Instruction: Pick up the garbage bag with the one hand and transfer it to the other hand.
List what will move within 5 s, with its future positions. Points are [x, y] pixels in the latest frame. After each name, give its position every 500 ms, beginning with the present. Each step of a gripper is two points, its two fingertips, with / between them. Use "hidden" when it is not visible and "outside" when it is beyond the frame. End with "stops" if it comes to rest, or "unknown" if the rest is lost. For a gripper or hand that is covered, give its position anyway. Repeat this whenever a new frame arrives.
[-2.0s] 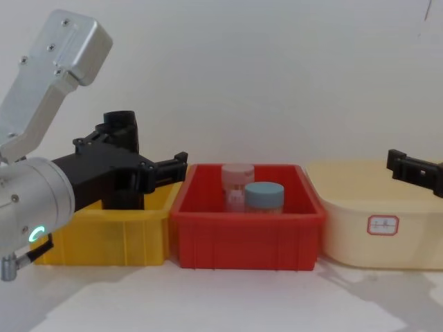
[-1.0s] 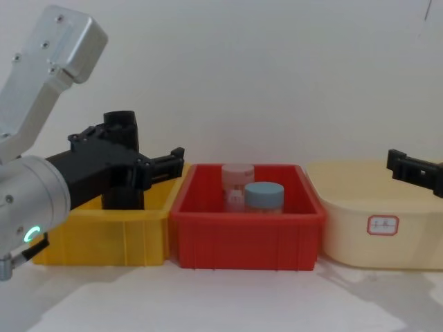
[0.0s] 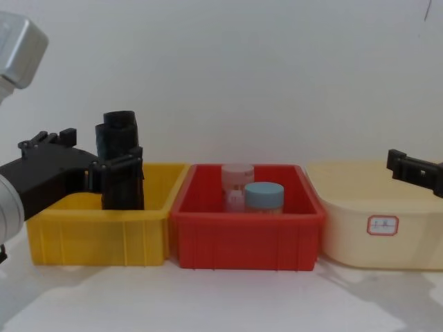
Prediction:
black garbage bag roll: [120, 187] [120, 187] [120, 187] [120, 187] [123, 187] [128, 154] [145, 73] [199, 42] [262, 56] [290, 76] [293, 83]
robot's left gripper: [78, 131]/[140, 152] [73, 140]/[135, 152] [79, 147]/[138, 157] [89, 150]/[145, 159] [112, 148]/[151, 155] [124, 117]/[151, 121] [136, 32]/[164, 34] outside [268, 2]/[298, 2] [294, 29]/[324, 28] [293, 36]/[323, 35]

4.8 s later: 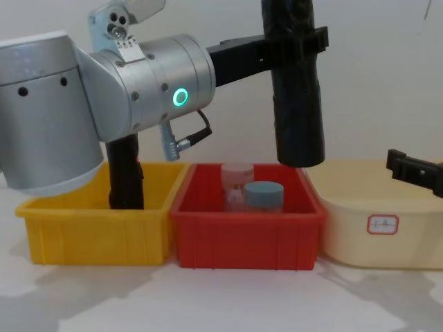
robot's left gripper: [293, 34]/[323, 33] [293, 38]/[322, 36] [292, 39]/[322, 37] [292, 39]/[322, 37] [292, 39]/[322, 37] [292, 39]/[322, 37] [292, 39]/[322, 37] [289, 39]/[327, 37] [277, 40]/[339, 36] stops
robot's right gripper: [389, 161]/outside [362, 145]/[422, 133] [309, 124]/[365, 111] [283, 130]/[336, 118] [265, 135]/[317, 122] [256, 133]/[304, 121] [263, 132]/[289, 126] [269, 128]/[294, 122] [295, 121]/[321, 115] [370, 115]/[395, 109] outside

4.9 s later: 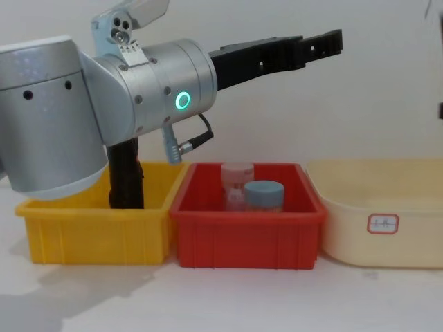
robot's left gripper: [277, 40]/[339, 36] [259, 35]/[321, 30] [193, 12]/[252, 3] [158, 10]/[214, 0] [153, 15]/[209, 5] stops
robot's right gripper: outside outside [413, 83]/outside [342, 78]/[390, 63] [281, 117]/[326, 101] [242, 143]/[285, 126] [236, 153]/[275, 137] [244, 164]/[280, 146] [247, 178]/[283, 157] [243, 182]/[278, 162] [242, 188]/[276, 169]

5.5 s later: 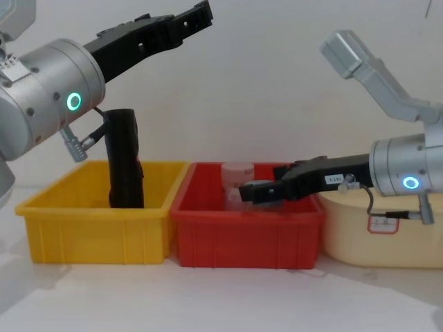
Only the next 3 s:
blue-lidded toothpick jar: [264, 214] [258, 214] [281, 170] [304, 126] [332, 92] [380, 122] [415, 213]
robot's right gripper: [240, 194]/[273, 175] [242, 194]/[263, 180] [243, 185]/[264, 172] [259, 122]/[282, 111] [327, 55]/[353, 45] [363, 76]/[391, 66] [347, 111]/[387, 95]

